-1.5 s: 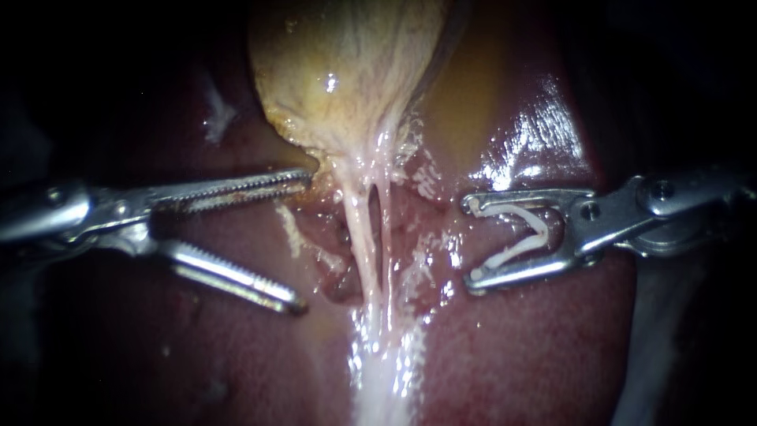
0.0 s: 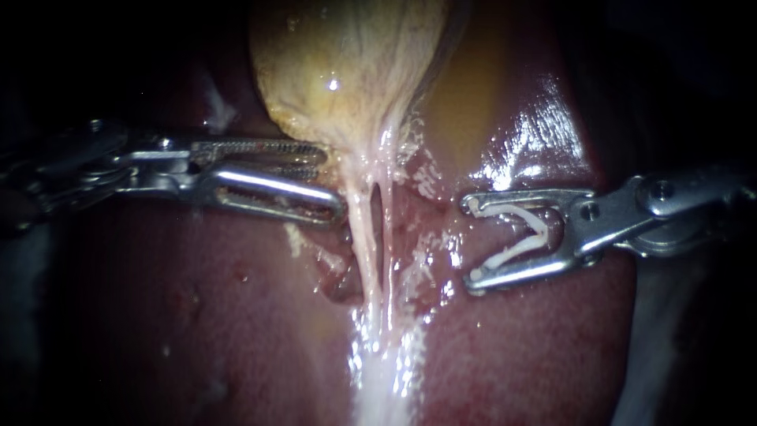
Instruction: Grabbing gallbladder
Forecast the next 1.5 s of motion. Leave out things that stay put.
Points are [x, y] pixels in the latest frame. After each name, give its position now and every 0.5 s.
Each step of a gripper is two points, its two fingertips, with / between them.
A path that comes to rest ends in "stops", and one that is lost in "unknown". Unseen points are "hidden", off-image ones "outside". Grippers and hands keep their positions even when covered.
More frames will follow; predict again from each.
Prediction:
left gripper: [324, 155]/[344, 214] [327, 162]/[336, 189] [322, 160]/[325, 174] [293, 141]/[296, 154]

